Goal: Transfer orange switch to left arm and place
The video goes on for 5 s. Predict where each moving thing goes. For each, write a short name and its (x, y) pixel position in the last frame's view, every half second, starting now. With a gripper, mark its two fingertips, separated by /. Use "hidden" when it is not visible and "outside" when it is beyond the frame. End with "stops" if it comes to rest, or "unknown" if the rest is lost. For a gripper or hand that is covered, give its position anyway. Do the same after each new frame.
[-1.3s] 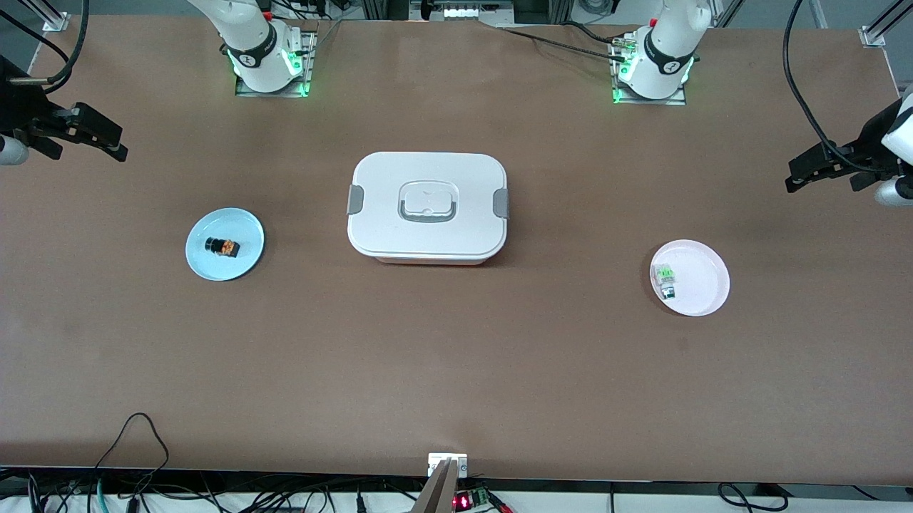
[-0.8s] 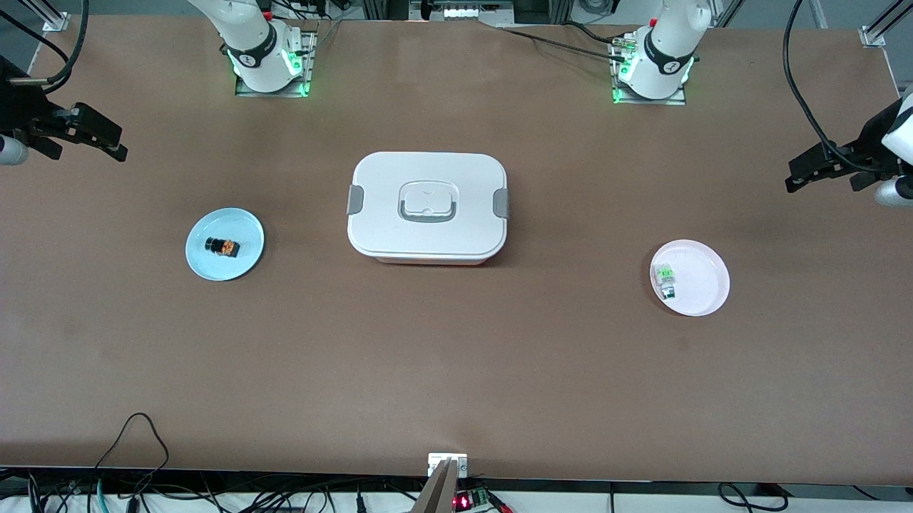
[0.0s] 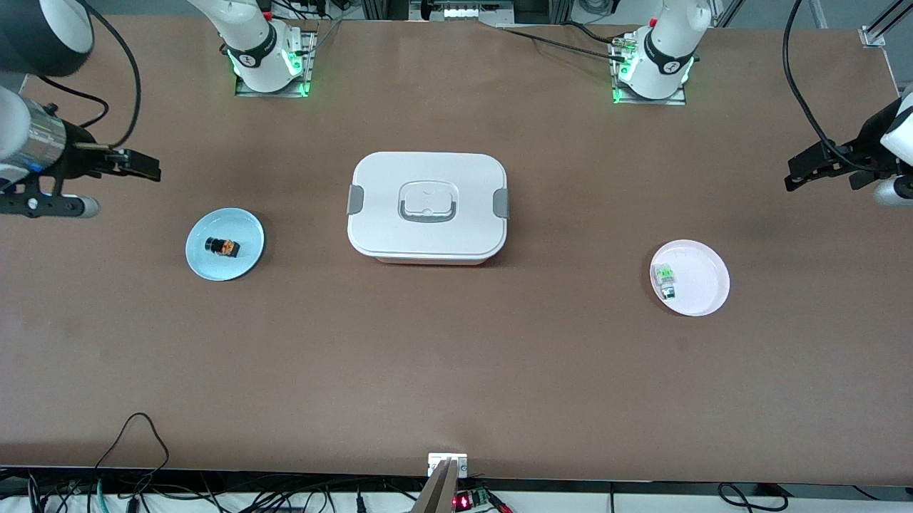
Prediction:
orange and black switch: (222, 248) (222, 248) (222, 248) (222, 248) (222, 248) (222, 248) (228, 246) (267, 234) (307, 222) (365, 195) (459, 142)
robot's left gripper: (788, 186)/(848, 185) (788, 185)/(848, 184) (789, 185)/(849, 184) (789, 185)/(850, 184) (789, 185)/(850, 184) (790, 185)/(850, 184) (790, 185)/(851, 184) (784, 184)/(843, 184) (757, 183)/(803, 187) (702, 176)/(738, 184) (633, 166)/(636, 172)
robot's right gripper: (102, 173)/(156, 176) (133, 201)/(180, 205) (171, 221)/(211, 224) (193, 235)/(230, 239) (201, 242)/(236, 245) (206, 244)/(233, 247) (203, 250)/(231, 252) (215, 249)/(246, 246) (278, 235)/(307, 218) (354, 218)/(379, 185) (452, 173)/(475, 134)

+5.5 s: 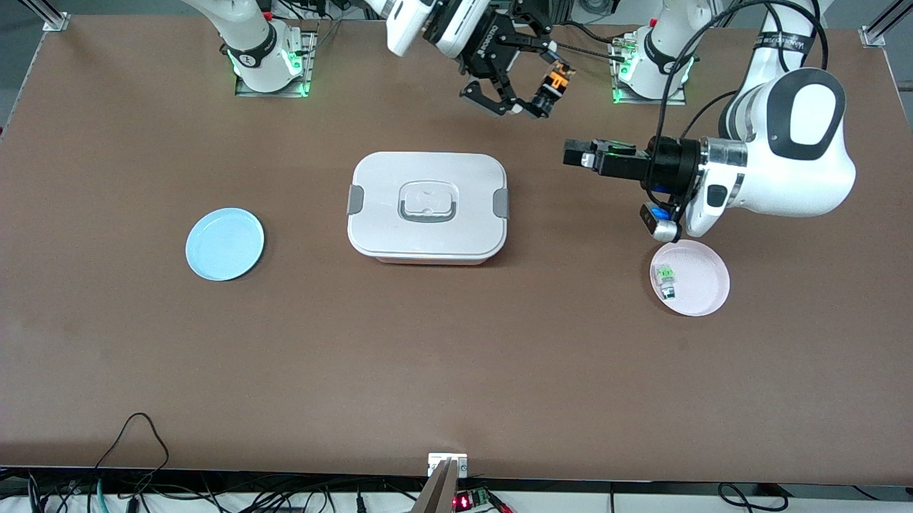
orange and black switch: (552, 88) (555, 96) (558, 103) (558, 102) (558, 102) (569, 113) (606, 147) (651, 191) (700, 241) (700, 256) (699, 271)
robot's left gripper: (564, 156)/(564, 147) (572, 136)/(572, 129) (568, 107)/(570, 105) (550, 101)/(555, 99) (546, 95)/(549, 95) (564, 110)/(566, 108) (599, 148)/(603, 144) (636, 183)/(650, 180) (693, 241)/(711, 240) (709, 276)/(729, 277) (696, 284)/(715, 284)
robot's right gripper: (538, 115)/(563, 72) (547, 121)/(571, 79) (546, 125)/(571, 83) (547, 125)/(571, 83) (548, 123)/(573, 81) (543, 125)/(575, 71) (536, 131)/(571, 77) (432, 217)/(474, 181) (298, 242)/(339, 219) (205, 225)/(250, 210) (169, 201)/(219, 196)

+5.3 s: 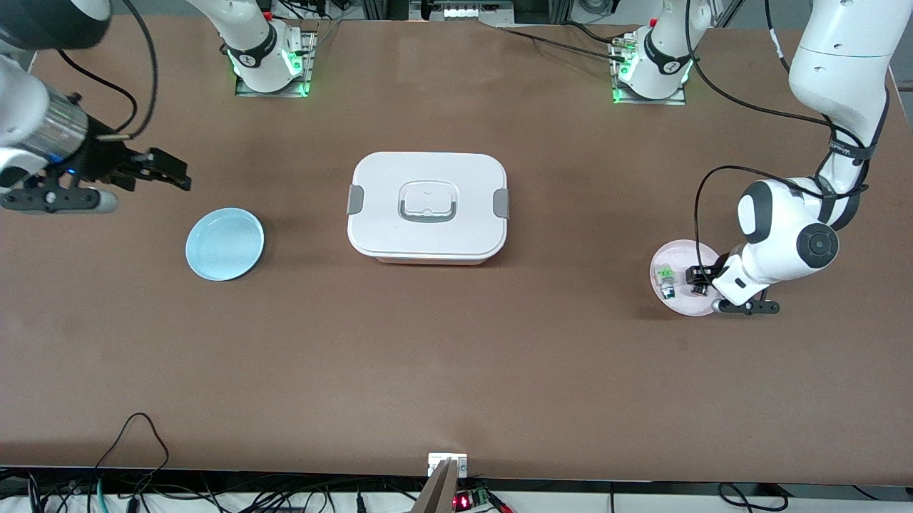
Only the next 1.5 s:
robot's left gripper: (691, 281)/(711, 281) (695, 272)/(733, 273) (742, 235)/(791, 237) (797, 159)/(858, 161)
robot's right gripper: (137, 187)/(188, 186) (99, 168)/(154, 173) (97, 181)/(151, 186) (93, 181)/(149, 187)

